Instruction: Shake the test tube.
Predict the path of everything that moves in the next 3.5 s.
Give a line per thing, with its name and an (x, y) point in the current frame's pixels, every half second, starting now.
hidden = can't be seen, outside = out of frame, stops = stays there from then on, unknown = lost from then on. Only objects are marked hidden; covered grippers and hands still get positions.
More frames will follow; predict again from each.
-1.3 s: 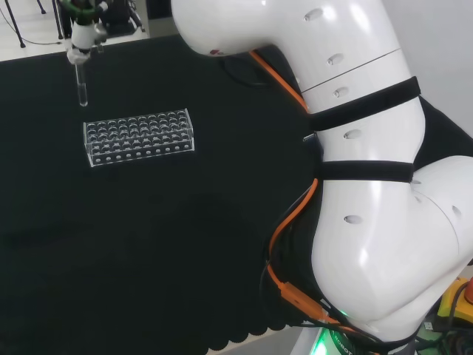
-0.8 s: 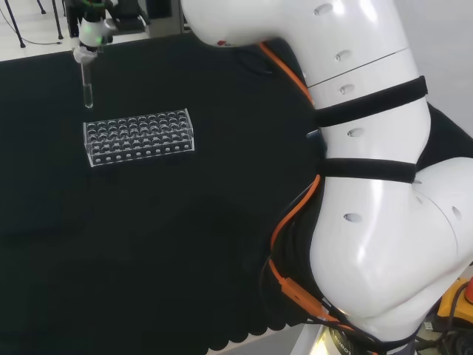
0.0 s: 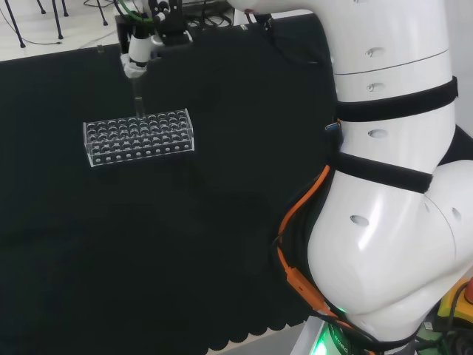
clear glass test tube: (137, 93) (118, 80) (101, 68) (114, 58) (156, 51) (162, 52) (120, 46) (121, 53)
robot's hand: (132, 67) (123, 34) (94, 45) (98, 18) (165, 24) (165, 26) (100, 16) (105, 25)

